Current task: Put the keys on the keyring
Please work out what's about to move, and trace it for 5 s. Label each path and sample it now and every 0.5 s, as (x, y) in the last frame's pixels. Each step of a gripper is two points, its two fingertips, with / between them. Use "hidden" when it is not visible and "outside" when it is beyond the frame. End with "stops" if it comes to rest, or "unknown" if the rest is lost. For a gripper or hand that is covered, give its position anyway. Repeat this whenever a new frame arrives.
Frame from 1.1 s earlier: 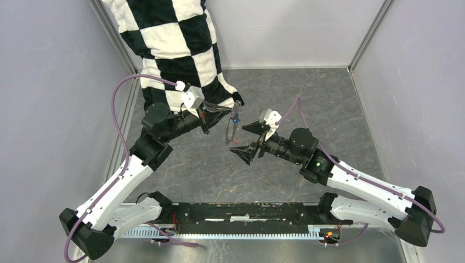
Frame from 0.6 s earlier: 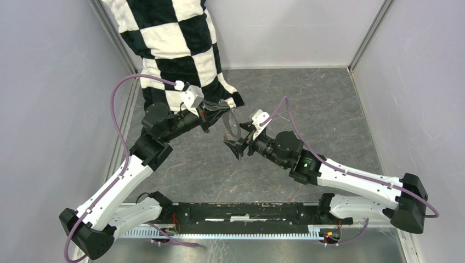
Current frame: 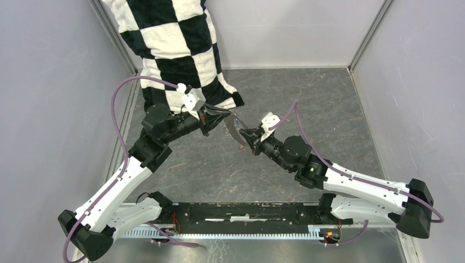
large metal keyring with red and blue keys: (235, 129) (244, 148) (250, 152) (275, 126) (277, 128) (270, 140) (264, 150) stops
robot's left gripper: (229, 111)/(229, 111) (211, 100)/(227, 114) (187, 112)/(204, 121) (183, 120)/(200, 129) (181, 119)/(199, 128) (180, 118)/(197, 128) (180, 117)/(198, 127) (174, 127)/(191, 133) (173, 130)/(189, 134) (170, 124)/(187, 127) (170, 121)/(187, 124)
robot's right gripper: (241, 129)/(241, 129) (245, 144)/(245, 144) (252, 152)/(252, 152) (276, 110)/(276, 110) (274, 137)/(274, 137) (255, 158)/(259, 142) (233, 159)/(246, 142) (298, 133)/(319, 133) (325, 142)/(345, 149) (324, 132)/(345, 137) (317, 128)/(338, 130)

